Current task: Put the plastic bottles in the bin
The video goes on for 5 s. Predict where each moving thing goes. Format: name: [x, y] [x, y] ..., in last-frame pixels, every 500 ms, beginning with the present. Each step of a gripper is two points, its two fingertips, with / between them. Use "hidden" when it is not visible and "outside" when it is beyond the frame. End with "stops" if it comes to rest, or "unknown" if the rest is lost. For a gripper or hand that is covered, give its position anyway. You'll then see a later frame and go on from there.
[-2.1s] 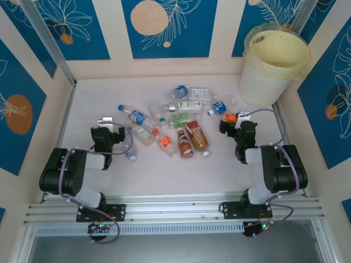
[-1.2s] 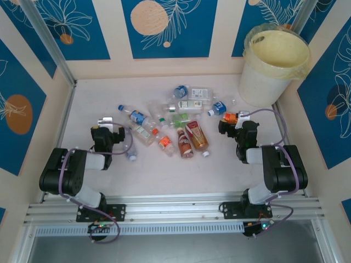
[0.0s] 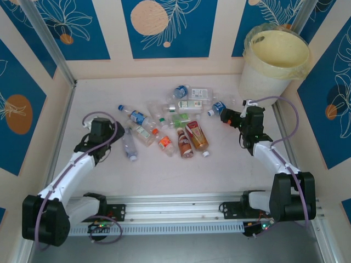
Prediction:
clear bluish bottle with pale cap: [129, 144] hidden hidden hidden [140, 119] [168, 115] [181, 114] [192, 107] [228, 57] [256, 28] hidden
robot's left gripper: [101, 139]/[117, 128] [117, 155]/[135, 146] [120, 156]/[136, 150] [120, 154]/[130, 152] [137, 130]/[146, 130] [169, 124]/[172, 127] [177, 128]/[179, 131] [156, 121]/[170, 124] [126, 130]/[143, 124] [117, 137]/[132, 128] [119, 140]/[134, 130]
robot's right gripper: [225, 111]/[243, 115] [226, 108]/[243, 115] [226, 107]/[244, 113] [228, 105]/[246, 111] [213, 101]/[228, 107] [181, 108]/[189, 103] [174, 108]/[177, 105] [190, 97]/[195, 96] [223, 48]/[231, 49] [261, 18]/[269, 21] [260, 24]/[269, 25]

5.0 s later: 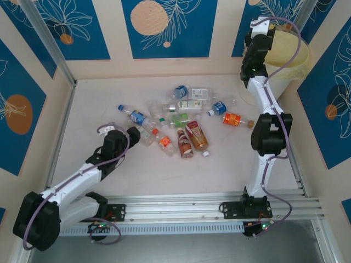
orange-label bottle with gold cap: [237, 120] [237, 120] [237, 120] [237, 120] [237, 120] [237, 120] [237, 120] [237, 120] [237, 120] [235, 118] [225, 102]
white bin with yellow liner: [273, 65] [271, 65] [266, 67] [261, 70] stops
robot's right gripper: [260, 24]/[270, 25] [251, 35]/[260, 34] [258, 43]/[267, 44] [247, 52]/[256, 53] [251, 51]/[265, 55] [245, 54]/[267, 60] [220, 115]/[237, 108] [227, 126]/[236, 111] [229, 125]/[235, 112] [229, 124]/[233, 115] [218, 103]/[226, 95]

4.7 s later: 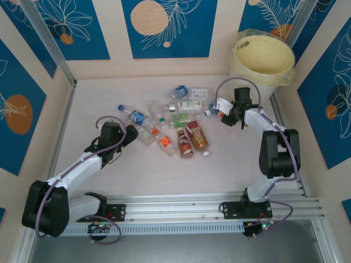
orange-label bottle with gold cap: [233, 116] [220, 93] [240, 60] [258, 42] hidden hidden hidden hidden hidden hidden hidden
robot's left gripper: [118, 142]/[133, 131] [118, 142]/[132, 130] [120, 141]/[133, 129] [120, 143]/[132, 131] [121, 144]/[133, 132] [122, 145]/[134, 133] [122, 146]/[134, 133] [122, 146]/[134, 133] [120, 145]/[134, 133] [126, 137]/[142, 128] [131, 135]/[149, 128]
robot's right gripper: [226, 119]/[230, 110] [213, 92]/[221, 85] [227, 53]/[237, 53] [265, 33]/[276, 39] [252, 42]/[265, 43] [276, 43]/[288, 46] [268, 47]/[285, 50] [262, 47]/[282, 51] [247, 50]/[269, 54] [217, 83]/[234, 82] [210, 91]/[226, 89]

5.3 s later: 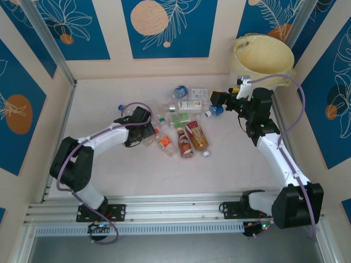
clear square bottle with pale green label: [141, 133] [141, 133] hidden [129, 130] [144, 115] [166, 106] [175, 104] [177, 107] [192, 103] [207, 100] [226, 85]
orange-label bottle with orange cap: [164, 142] [164, 143] [162, 145] [157, 148] [159, 147] stops
robot's left gripper: [132, 140]/[149, 131] [136, 142]/[151, 134] [135, 146]/[145, 141] [128, 143]/[138, 139] [144, 121]/[152, 120] [171, 116]/[176, 118] [177, 116]/[181, 119] [178, 117]/[182, 120] [170, 115]/[181, 119] [136, 121]/[152, 115] [123, 127]/[138, 118]
robot's right gripper: [212, 91]/[229, 89] [213, 92]/[230, 90] [212, 94]/[228, 94] [213, 94]/[229, 94] [211, 90]/[225, 92] [192, 91]/[200, 93] [172, 92]/[177, 91] [172, 91]/[174, 91] [186, 87]/[190, 88] [203, 86]/[209, 86] [233, 62]/[241, 63]

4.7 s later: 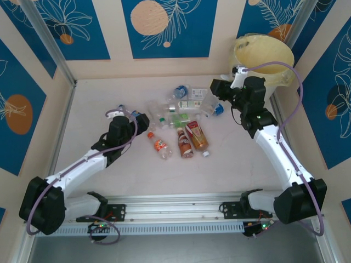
clear square bottle with pale green label: [213, 99] [234, 76] [256, 53] hidden hidden hidden hidden hidden hidden hidden hidden
robot's left gripper: [128, 125]/[144, 117] [122, 129]/[137, 119] [119, 133]/[133, 122] [116, 133]/[130, 122] [116, 134]/[129, 123] [116, 136]/[130, 124] [117, 138]/[131, 127] [118, 138]/[133, 127] [118, 139]/[133, 128] [115, 142]/[129, 130] [114, 142]/[128, 130]
robot's right gripper: [214, 80]/[220, 80] [247, 45]/[256, 46] [270, 27]/[279, 30] [264, 35]/[273, 38] [257, 39]/[269, 43] [256, 45]/[276, 54] [248, 44]/[270, 51] [220, 95]/[239, 96] [223, 102]/[239, 112] [213, 101]/[226, 113] [217, 111]/[228, 121]

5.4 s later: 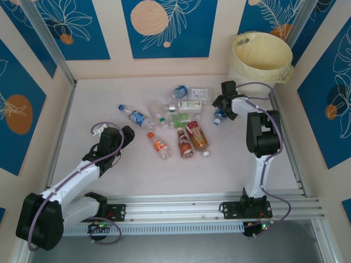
blue-label bottle with white cap: [223, 111] [222, 114] [219, 110] [220, 99] [233, 73] [251, 43] hidden hidden hidden hidden hidden
robot's left gripper: [114, 143]/[128, 131] [114, 143]/[128, 131] [115, 143]/[128, 131] [115, 143]/[129, 131] [121, 136]/[135, 126] [122, 136]/[135, 126] [121, 137]/[134, 127] [121, 138]/[134, 128] [120, 140]/[134, 130] stops
robot's right gripper: [219, 105]/[231, 113] [218, 111]/[227, 115] [214, 109]/[223, 112] [211, 92]/[220, 94] [227, 66]/[237, 68] [251, 35]/[263, 38] [253, 42]/[264, 46] [261, 42]/[271, 46] [262, 46]/[278, 51] [255, 48]/[273, 55] [248, 45]/[266, 53]

